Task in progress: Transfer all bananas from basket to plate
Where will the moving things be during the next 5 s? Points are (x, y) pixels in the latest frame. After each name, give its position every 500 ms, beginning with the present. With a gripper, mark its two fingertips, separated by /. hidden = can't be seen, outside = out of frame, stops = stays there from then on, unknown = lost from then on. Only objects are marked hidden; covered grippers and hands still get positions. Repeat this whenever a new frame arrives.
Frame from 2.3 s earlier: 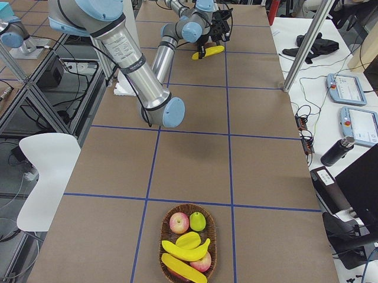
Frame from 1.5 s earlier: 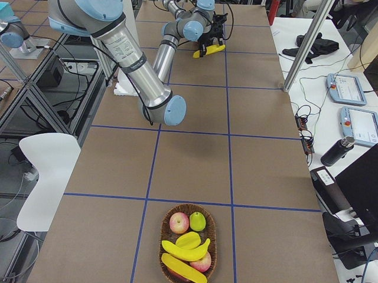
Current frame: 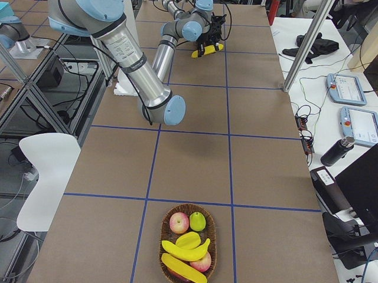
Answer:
straighter yellow banana: (207, 51) (208, 50) (209, 50) (211, 46) (213, 41) (216, 33) (223, 24) (224, 23) (221, 27) (218, 31) (214, 33)
robot's left gripper: (214, 53)/(218, 51) (213, 53)/(216, 51) (213, 54)/(216, 52) (222, 50)/(226, 48) (227, 46)/(230, 46) (226, 32)/(228, 33) (231, 23)/(231, 26) (230, 23)/(229, 26) (226, 30)/(224, 34) (222, 31)/(220, 35) (219, 33)/(217, 37)
robot's right gripper: (198, 51)/(199, 57) (197, 46)/(199, 57) (196, 43)/(198, 56) (199, 47)/(199, 61) (213, 68)/(213, 81) (221, 80)/(221, 93) (221, 82)/(221, 95) stops

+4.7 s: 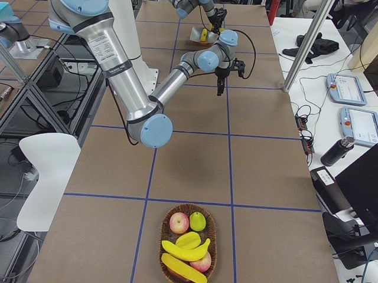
straighter yellow banana: (217, 32) (213, 33) (212, 33) (212, 34) stops
robot's left gripper: (221, 31)/(220, 35) (218, 34)/(216, 37) (216, 35)/(214, 38) (216, 31)/(211, 39) (214, 31)/(208, 38) (216, 33)/(212, 39) (218, 40)/(216, 45) (218, 42)/(216, 47) (219, 43)/(217, 48) (217, 46)/(216, 51) (216, 47)/(215, 52)
robot's right gripper: (219, 83)/(219, 95) (218, 84)/(219, 96) (218, 84)/(219, 96) (218, 84)/(218, 96) (218, 85)/(218, 97) (222, 89)/(223, 101) (229, 118)/(234, 132) (226, 151)/(235, 165) (207, 191)/(219, 209) (200, 232)/(212, 253) (191, 242)/(202, 264)

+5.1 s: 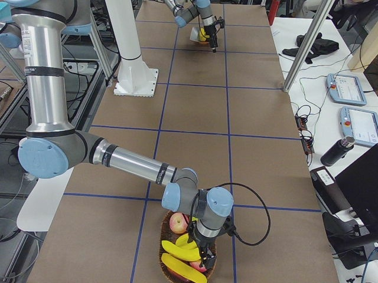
curved yellow banana: (186, 252) (186, 252) (186, 252) (186, 252) (186, 252) (186, 252) (188, 250) (190, 247) (193, 241) (195, 234) (215, 199)
robot's right gripper: (190, 243)/(202, 265) (192, 242)/(203, 264) (193, 240)/(204, 261) (192, 241)/(202, 260) (192, 243)/(201, 260) (193, 245)/(200, 259) (196, 247)/(200, 256) (202, 243)/(207, 252) (207, 239)/(212, 248) (209, 230)/(215, 239) (228, 200)/(234, 208)

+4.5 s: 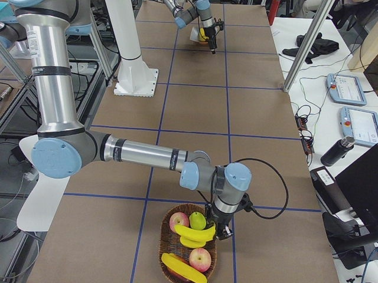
curved yellow banana: (196, 233) (216, 197) (236, 160) (245, 129) (252, 101) (244, 83) (241, 75) (241, 72) (238, 70) (234, 68) (233, 66)
robot's left gripper: (216, 49)/(214, 54) (215, 49)/(214, 54) (215, 49)/(214, 54) (216, 50)/(216, 54) (213, 52)/(216, 51) (211, 55)/(215, 51) (208, 57)/(214, 52) (210, 56)/(217, 51) (217, 54)/(225, 47) (222, 56)/(231, 49) (224, 58)/(233, 51)
robot's right gripper: (210, 229)/(215, 238) (230, 197)/(236, 205) (249, 156)/(254, 164) (258, 125)/(261, 132) (254, 100)/(254, 107) (242, 80)/(242, 87) (237, 72)/(236, 79) (241, 70)/(240, 77) (238, 70)/(237, 77) (233, 66)/(232, 73) (231, 65)/(231, 71)

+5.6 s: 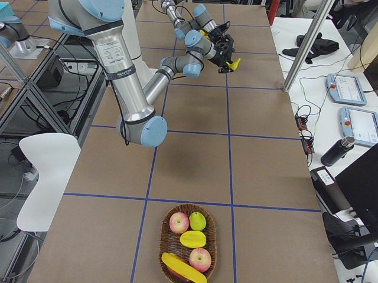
robot's left gripper: (224, 59)/(234, 52) (224, 61)/(235, 54) (225, 63)/(237, 56) (225, 64)/(237, 57) (224, 65)/(235, 59) (225, 65)/(234, 60) stops
robot's right gripper: (233, 65)/(232, 71) (235, 65)/(234, 72) (233, 64)/(232, 70) (230, 63)/(229, 69) (230, 62)/(229, 68) (230, 63)/(229, 69) (230, 63)/(229, 69) (230, 63)/(229, 69) (230, 63)/(229, 69) (229, 57)/(227, 71) (228, 55)/(226, 70)

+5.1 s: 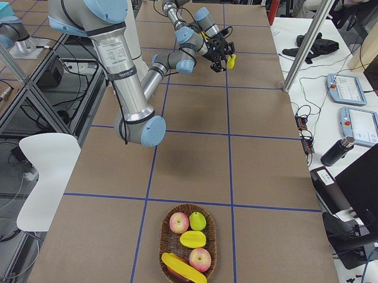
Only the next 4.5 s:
curved yellow banana: (231, 61) (239, 60) (235, 48) (229, 35) (216, 24) (206, 17) (203, 21) (200, 25) (198, 29) (198, 31)
robot's left gripper: (228, 65)/(233, 61) (236, 61)/(241, 58) (243, 53)/(248, 50) (230, 37)/(234, 36) (214, 17)/(218, 16) (207, 15)/(211, 15) (205, 17)/(209, 17) (201, 22)/(205, 22) (198, 26)/(202, 27) (197, 26)/(202, 28)
robot's right gripper: (228, 55)/(226, 70) (224, 57)/(222, 72) (231, 65)/(229, 80) (245, 87)/(245, 102) (249, 100)/(250, 115) (249, 104)/(250, 120) stops

